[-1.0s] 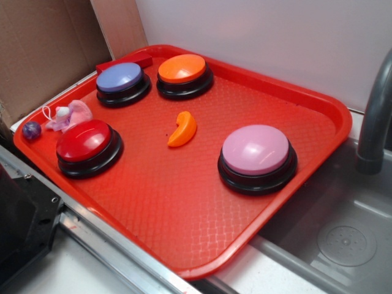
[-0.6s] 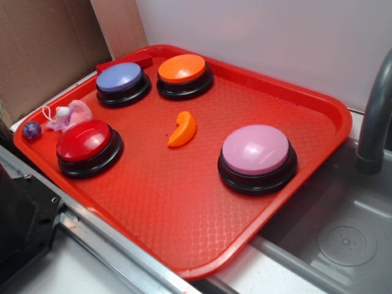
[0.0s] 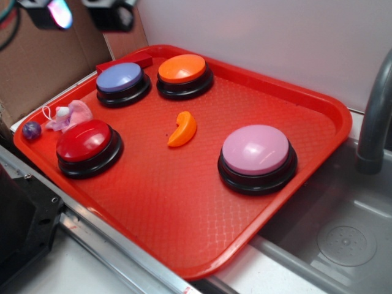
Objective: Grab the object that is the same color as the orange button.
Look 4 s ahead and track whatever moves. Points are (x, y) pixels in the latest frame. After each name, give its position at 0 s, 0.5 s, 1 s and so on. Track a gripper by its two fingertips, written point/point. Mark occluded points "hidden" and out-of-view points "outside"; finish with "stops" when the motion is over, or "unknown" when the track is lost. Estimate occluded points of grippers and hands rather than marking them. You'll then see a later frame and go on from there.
orange toy fruit slice: (184, 130) (184, 130) (184, 130) (184, 130) (186, 130) (187, 128) (183, 117) (179, 105) (177, 99)
robot's right gripper: (68, 30)/(117, 31) (133, 80)/(181, 72) (157, 112)/(202, 102) (170, 126)/(213, 118) (174, 128)/(216, 119) (181, 130)/(208, 123) (182, 129)/(206, 122) (175, 118)/(199, 112) (169, 71)/(196, 66)

